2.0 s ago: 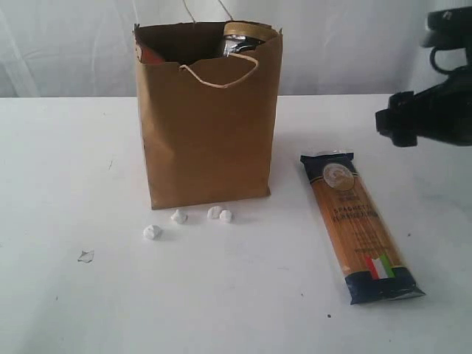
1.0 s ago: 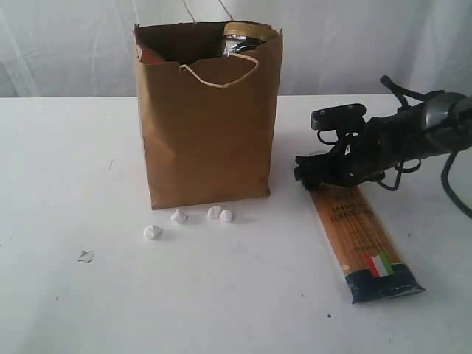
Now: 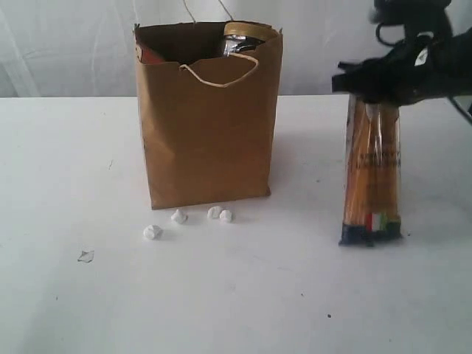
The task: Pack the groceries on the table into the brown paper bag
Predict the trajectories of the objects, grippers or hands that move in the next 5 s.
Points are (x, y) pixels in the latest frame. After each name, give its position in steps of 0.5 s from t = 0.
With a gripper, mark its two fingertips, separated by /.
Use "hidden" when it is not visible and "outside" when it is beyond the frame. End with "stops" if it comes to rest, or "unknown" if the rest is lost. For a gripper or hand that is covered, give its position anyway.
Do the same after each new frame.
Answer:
spaghetti packet: (372, 162) (386, 48) (352, 0) (314, 0) (293, 0) (391, 19) (414, 115) (417, 178) (386, 145) (373, 86) (356, 23)
robot's right gripper: (351, 88)/(378, 86) outside outside outside outside outside outside (399, 63)/(432, 63) (369, 74)/(398, 72) (392, 21)/(424, 19) outside

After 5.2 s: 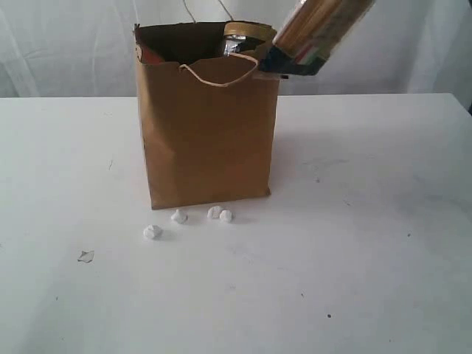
spaghetti packet: (343, 0) (323, 0) (289, 0) (244, 0) (223, 0) (211, 31) (219, 64) (227, 97) (229, 107) (230, 112) (231, 114)
robot's right gripper: outside outside outside outside outside outside outside (214, 6)/(236, 6) (213, 17)/(236, 16) (211, 25)/(250, 23) (215, 20)/(263, 18)

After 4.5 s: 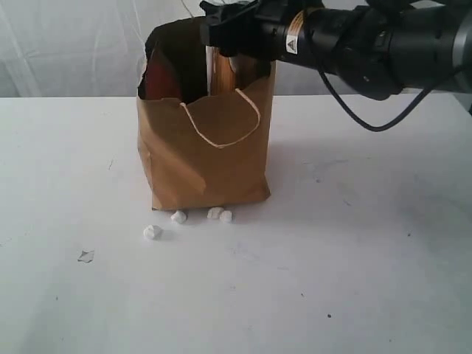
spaghetti packet: (230, 112) (231, 114) (235, 117) (247, 122) stops
robot's right gripper: (211, 25)/(250, 23) (215, 20)/(263, 18) (217, 4)/outside outside outside outside (346, 163)/(401, 148) (258, 228)/(303, 210) (213, 230)/(254, 216) (207, 234)/(246, 221) (220, 235)/(233, 230)

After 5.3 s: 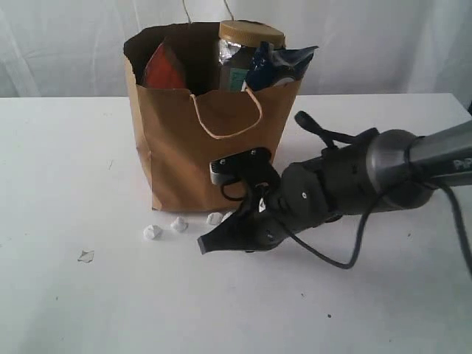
small white garlic-like lump: (228, 219) (228, 219) hidden hidden hidden hidden hidden hidden hidden (192, 83) hidden
robot's right gripper: (237, 238)/(238, 238) (258, 237)/(258, 237) (220, 223)/(248, 214) (216, 232)/(240, 222) (221, 223)/(245, 213) (225, 223)/(237, 218) (229, 221)/(233, 220) (256, 224)/(259, 222) (266, 77)/(269, 76) (201, 46)/(204, 45) (178, 47)/(220, 32)

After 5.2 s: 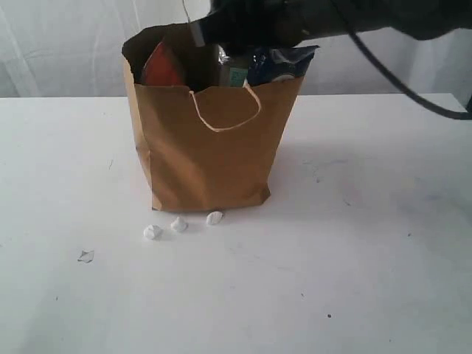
robot's right gripper: (216, 31)/(263, 17) (305, 117)/(353, 102) (263, 229)/(305, 213) (205, 222)/(244, 213) (193, 243)/(238, 234) (185, 231)/(228, 224) (189, 225)/(229, 218) (204, 222)/(241, 219) (198, 235)/(234, 223) (213, 275)/(251, 256) (120, 264)/(143, 219)

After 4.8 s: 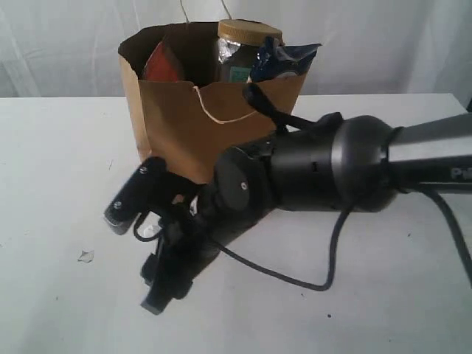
robot's right gripper: (152, 284)/(178, 238) (113, 270)/(134, 228) (126, 244)/(158, 221) (131, 239)/(164, 219) (135, 244)/(163, 227) (146, 236)/(153, 232) (153, 258)/(160, 253) (144, 178)/(151, 171) (191, 26)/(198, 22) (183, 9)/(190, 6) (188, 34)/(225, 16)

